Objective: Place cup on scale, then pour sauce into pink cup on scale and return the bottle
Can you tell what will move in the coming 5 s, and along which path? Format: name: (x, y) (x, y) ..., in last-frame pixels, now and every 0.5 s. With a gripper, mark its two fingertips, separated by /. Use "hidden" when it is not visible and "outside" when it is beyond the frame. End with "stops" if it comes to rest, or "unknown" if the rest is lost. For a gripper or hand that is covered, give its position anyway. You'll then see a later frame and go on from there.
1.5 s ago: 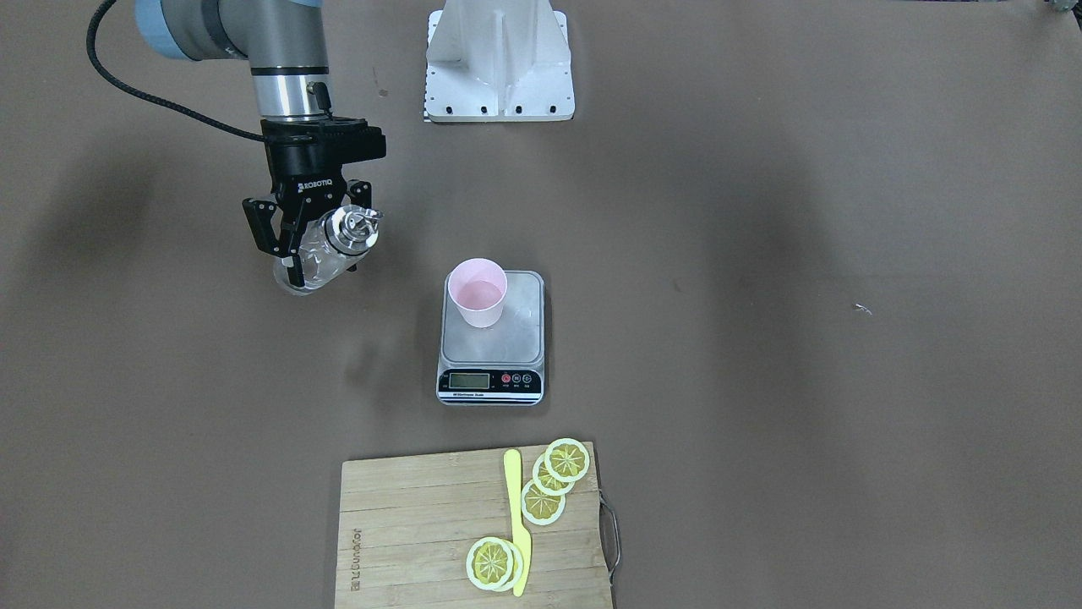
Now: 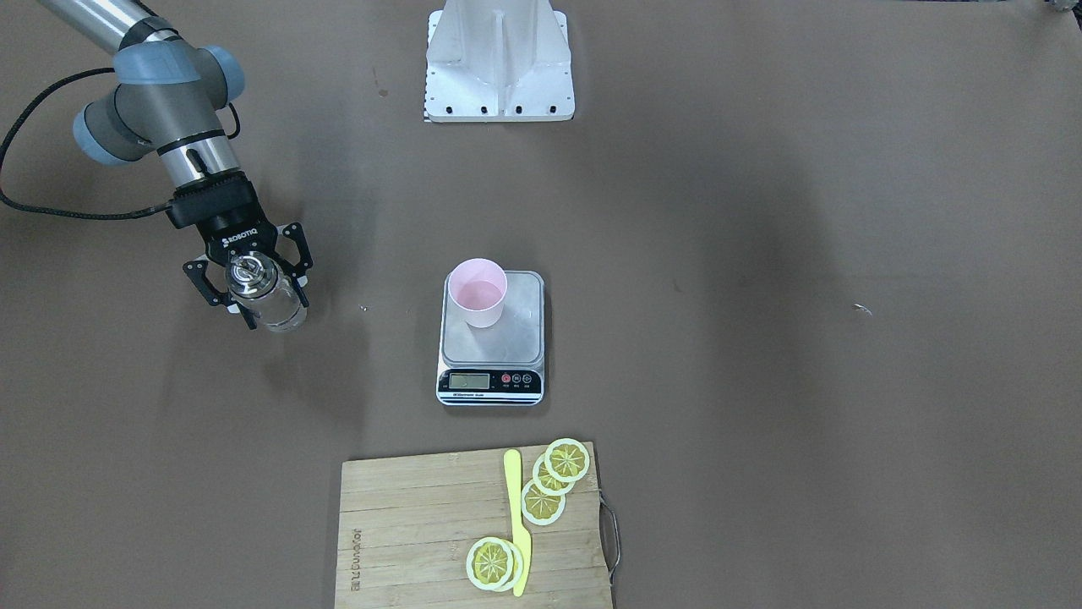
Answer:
robot's right gripper: (304, 307)/(257, 327) (296, 316)/(250, 335) (288, 323)/(243, 342) (290, 322)/(245, 341) (296, 319)/(251, 337) (297, 315)/(250, 335) (296, 305)/(234, 333) (282, 299)/(220, 326) (283, 285)/(221, 312) (290, 268)/(229, 294) (267, 251)/(205, 277)

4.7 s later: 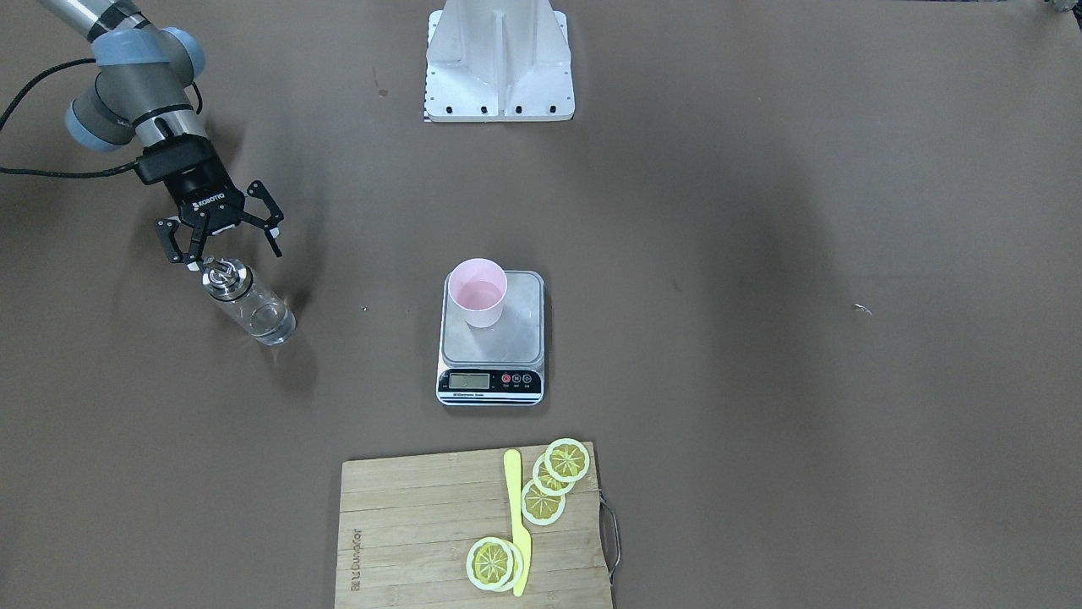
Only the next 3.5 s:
robot's right gripper: (280, 259)/(219, 285) (255, 244)/(193, 269) (217, 236)/(152, 259) (136, 258)/(60, 275) (28, 303)/outside outside outside outside

